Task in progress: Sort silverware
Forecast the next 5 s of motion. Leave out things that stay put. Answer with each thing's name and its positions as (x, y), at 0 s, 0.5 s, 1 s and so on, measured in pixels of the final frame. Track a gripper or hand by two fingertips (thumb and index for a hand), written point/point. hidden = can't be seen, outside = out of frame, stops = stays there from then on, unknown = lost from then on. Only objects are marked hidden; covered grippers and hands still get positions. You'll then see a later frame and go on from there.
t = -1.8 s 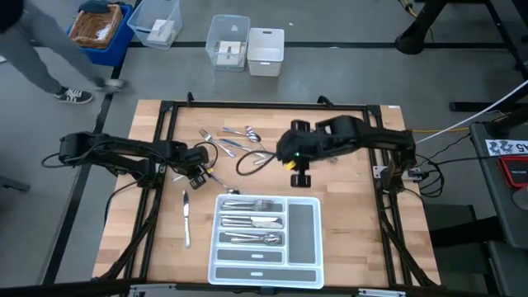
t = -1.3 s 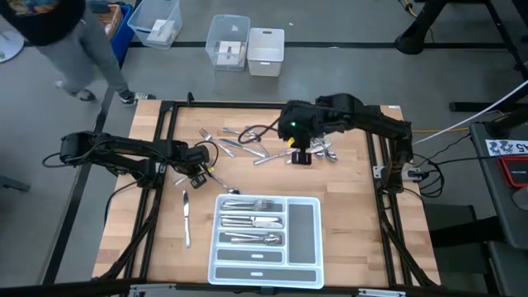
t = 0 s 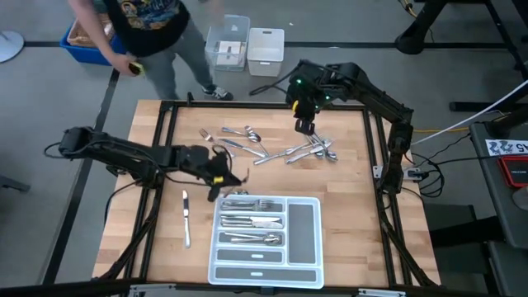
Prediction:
silver fork: (233, 186) (233, 198) (248, 203) stops
large silver spoon: (324, 145) (324, 145) (324, 145) (324, 145) (324, 145) (325, 145) (326, 145) (318, 148) (303, 153) (291, 159) (291, 165)
silver spoon: (323, 146) (323, 146) (323, 146) (323, 146) (323, 146) (324, 146) (325, 145) (317, 148) (302, 154) (291, 160) (291, 165)
hand on the left: (138, 64)/(135, 75) (134, 45)/(131, 54) (147, 51)/(143, 63) (147, 48)/(143, 60) (147, 46)/(143, 57) (147, 46)/(143, 56) (146, 47)/(143, 58) (124, 43)/(119, 53) (88, 35)/(81, 43) (58, 29)/(49, 35) (49, 29)/(40, 34)
hand on the right: (214, 22)/(220, 27) (240, 31)/(247, 36) (211, 34)/(216, 39) (210, 34)/(215, 39) (209, 34)/(214, 39) (206, 31)/(210, 36) (202, 25)/(205, 30) outside outside outside outside
robot's left gripper: (241, 185)/(241, 185) (243, 199)/(243, 199) (246, 196)/(246, 202) (251, 190)/(252, 194) (253, 178)/(254, 182) (253, 175)/(254, 179) (253, 175)/(254, 179) (253, 175)/(254, 179) (253, 171)/(254, 175) stops
robot's right gripper: (295, 117)/(296, 112) (293, 116)/(294, 112) (300, 114)/(301, 110) (312, 130)/(314, 127) (319, 141)/(321, 138) (319, 142)/(322, 140) (323, 145)/(324, 144) (317, 142)/(318, 142) (298, 151)/(299, 150) (283, 157)/(283, 156) (283, 165)/(284, 163)

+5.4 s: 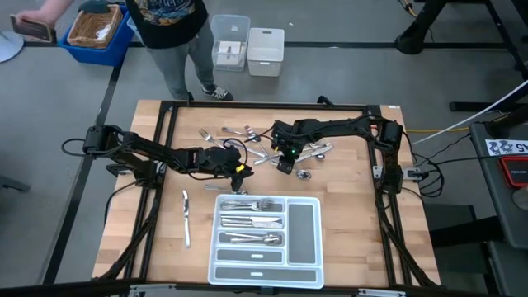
large silver spoon: (291, 169) (291, 169) (291, 169) (292, 167) (273, 169) (268, 172) (269, 175) (265, 199) (262, 224) (258, 238) (257, 238)
silver spoon: (291, 169) (291, 169) (291, 169) (291, 167) (273, 169) (266, 165) stops
hand on the left: (28, 18)/(16, 21) (143, 15)/(143, 20) (212, 12)/(219, 20) outside outside outside outside outside outside outside outside
robot's left gripper: (252, 170)/(254, 173) (252, 170)/(254, 173) (252, 170)/(254, 173) (252, 170)/(254, 173) (250, 164)/(252, 167) (244, 158)/(247, 161) (246, 163)/(248, 166) (235, 170)/(237, 173) stops
robot's right gripper: (283, 166)/(284, 162) (283, 167)/(284, 163) (284, 168)/(285, 164) (283, 170)/(284, 169) (265, 169)/(265, 169) (259, 171)/(259, 170) (260, 176)/(260, 176) (258, 210)/(258, 209) (256, 239)/(256, 238) (247, 236)/(247, 235) (248, 239)/(248, 234)

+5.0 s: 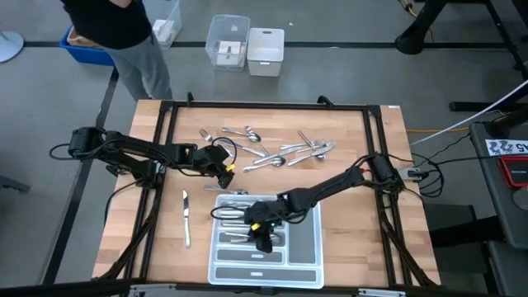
silver spoon: (266, 165) (266, 165) (266, 165) (266, 165) (266, 165) (261, 183) (255, 206) (250, 222) (248, 229) (246, 235) (245, 239)
robot's left gripper: (232, 171)/(235, 174) (239, 165)/(241, 168) (257, 156)/(259, 159) (270, 162)/(271, 166) (268, 162)/(269, 165) (269, 166)/(269, 166) (261, 191)/(261, 191) (252, 226)/(252, 226) (255, 238)/(255, 238) (255, 237)/(255, 242) (230, 231)/(232, 235)
robot's right gripper: (248, 239)/(248, 234) (262, 225)/(261, 221) (280, 171)/(281, 167) (288, 144)/(289, 140) stops

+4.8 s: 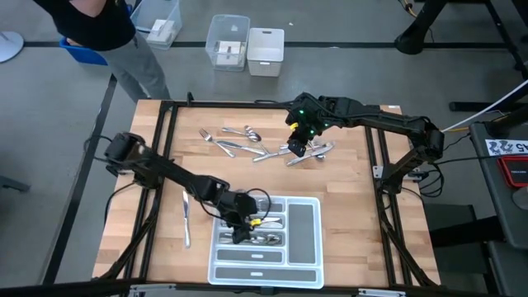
silver table knife: (186, 219) (186, 219) (186, 219) (186, 219) (186, 218) (188, 217) (197, 212) (214, 205) (238, 205) (240, 214) (250, 220)
robot's left gripper: (248, 235)/(250, 239) (199, 228)/(202, 231) (182, 220)/(188, 221) (185, 218)/(190, 219) (186, 219)/(189, 219) (188, 218)/(189, 219) (196, 213)/(198, 214) (216, 204)/(217, 205) (239, 206)/(239, 208) (241, 212)/(241, 214) (243, 211)/(242, 217)

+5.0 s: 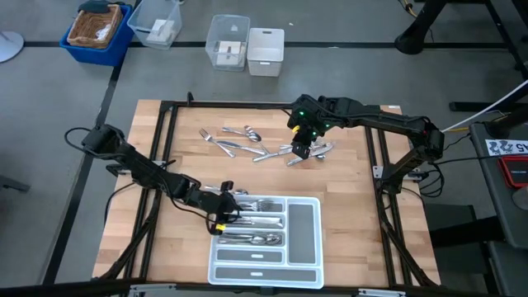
robot's left gripper: (243, 211)/(242, 217) (249, 187)/(249, 193) (249, 163)/(251, 168) (248, 151)/(249, 156) stops
robot's right gripper: (292, 145)/(293, 141) (296, 146)/(297, 143) (303, 136)/(305, 133) (305, 144)/(307, 142) (307, 155)/(307, 152) (304, 154)/(304, 151) (310, 159)/(310, 156) (307, 160)/(307, 156) (305, 155)/(304, 151) (310, 159)/(309, 156) (308, 160)/(307, 157)

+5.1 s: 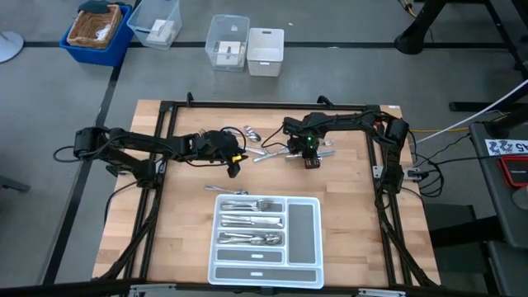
silver table knife: (310, 155) (307, 156) (300, 155) (287, 167) (272, 199) (258, 215) (253, 218) stops
robot's left gripper: (246, 152)/(248, 156) (241, 145)/(243, 150) (224, 145)/(226, 149) (216, 150)/(219, 154) (216, 150)/(219, 154) (216, 150)/(219, 154) (213, 153)/(216, 157) (202, 158)/(205, 162) (201, 159)/(204, 163) (211, 171)/(212, 175) (217, 178)/(216, 184)
robot's right gripper: (307, 161)/(307, 158) (307, 159)/(306, 158) (297, 157)/(297, 156) (285, 167)/(284, 166) (269, 200)/(269, 199) (253, 220)/(253, 218) (252, 222)/(251, 221) (251, 223)/(251, 218) (256, 220)/(255, 214) (255, 210)/(254, 203) (268, 187)/(268, 180)

